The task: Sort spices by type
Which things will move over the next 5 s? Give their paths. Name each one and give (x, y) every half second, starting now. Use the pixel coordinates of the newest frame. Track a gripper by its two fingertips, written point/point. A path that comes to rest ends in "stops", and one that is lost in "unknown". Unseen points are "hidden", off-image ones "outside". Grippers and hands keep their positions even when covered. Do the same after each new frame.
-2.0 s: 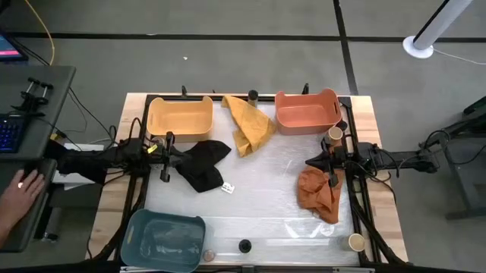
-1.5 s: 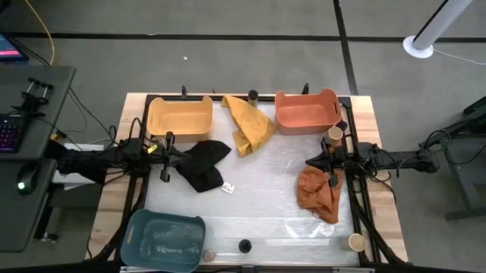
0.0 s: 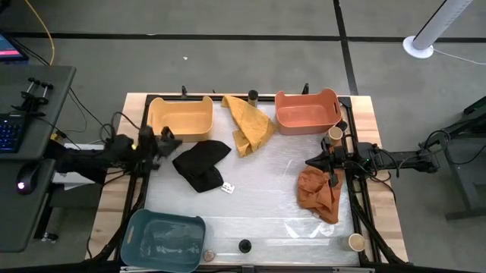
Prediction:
robot's left gripper: (183, 139)/(183, 139) (217, 126)/(217, 126) (212, 117)/(213, 117) (177, 144)/(183, 152) (160, 144)/(174, 150) (158, 143)/(169, 146) (164, 137)/(164, 137) (163, 140)/(163, 140) (158, 143)/(158, 143) (167, 144)/(167, 144) (176, 137)/(176, 137)

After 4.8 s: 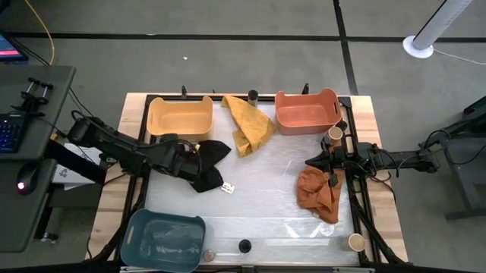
robot's left gripper: (180, 144)/(180, 144) (171, 141)/(171, 141) (162, 150)/(162, 150) (171, 153)/(171, 153) (176, 147)/(176, 147) (177, 147)/(179, 151) (176, 140)/(178, 151) (182, 141)/(178, 152) (170, 145)/(164, 157) (174, 146)/(167, 156) (174, 147)/(167, 157)

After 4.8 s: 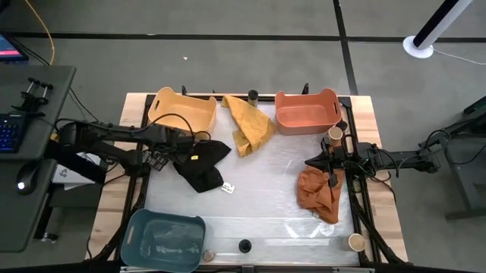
spice jar with wooden lid: hidden hidden hidden hidden (193, 136) (201, 113) (193, 101) (193, 105) (194, 109) stops
robot's left gripper: (172, 147)/(165, 157) (176, 147)/(170, 157) (178, 146)/(173, 156) (184, 140)/(180, 149) (195, 145)/(192, 155) (201, 98)/(205, 107) (185, 102)/(193, 105) (191, 102)/(200, 105) (192, 104)/(201, 106) stops

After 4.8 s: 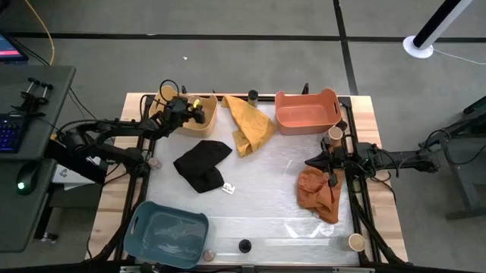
spice jar with wooden lid: (195, 110) (198, 111) (198, 111) (198, 111) (198, 111) (199, 111) (203, 111) stops
robot's left gripper: (192, 104)/(201, 107) (192, 105)/(204, 108) (196, 98)/(207, 103) (197, 94)/(205, 98) (187, 97)/(187, 97) (185, 104)/(185, 104) (194, 108)/(194, 108) (195, 108)/(195, 108) (175, 129)/(175, 129) (160, 155)/(160, 155) (158, 156)/(158, 156)

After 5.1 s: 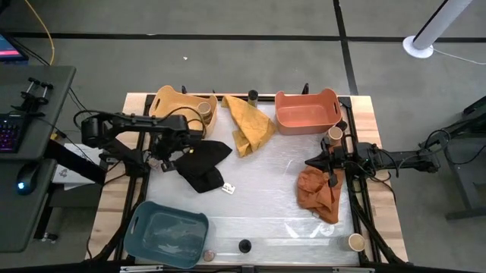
black cloth: (203, 165) (203, 165) (203, 165) (203, 165) (203, 165) (203, 165) (203, 165) (203, 165) (203, 165) (207, 167) (214, 170)
robot's left gripper: (154, 158)/(154, 158) (148, 161)/(148, 161) (152, 160)/(152, 160) (151, 158)/(151, 158) (152, 158)/(152, 158) (153, 160)/(153, 160) (150, 171)/(150, 171) (150, 160)/(150, 160) (153, 160)/(153, 160) (177, 153)/(177, 153) (196, 145)/(196, 145)

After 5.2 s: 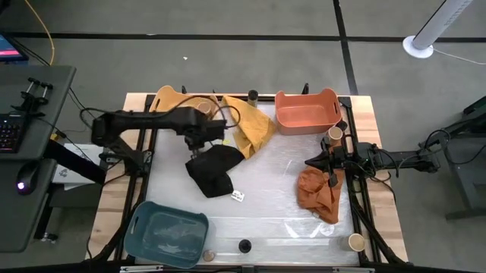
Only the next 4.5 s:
robot's left gripper: (196, 143)/(196, 143) (187, 147)/(191, 152) (190, 143)/(200, 151) (193, 145)/(204, 152) (194, 146)/(199, 149) (184, 153)/(186, 159) (170, 194)/(166, 200) (164, 214)/(160, 221) (163, 213)/(158, 221) (159, 206)/(154, 218)

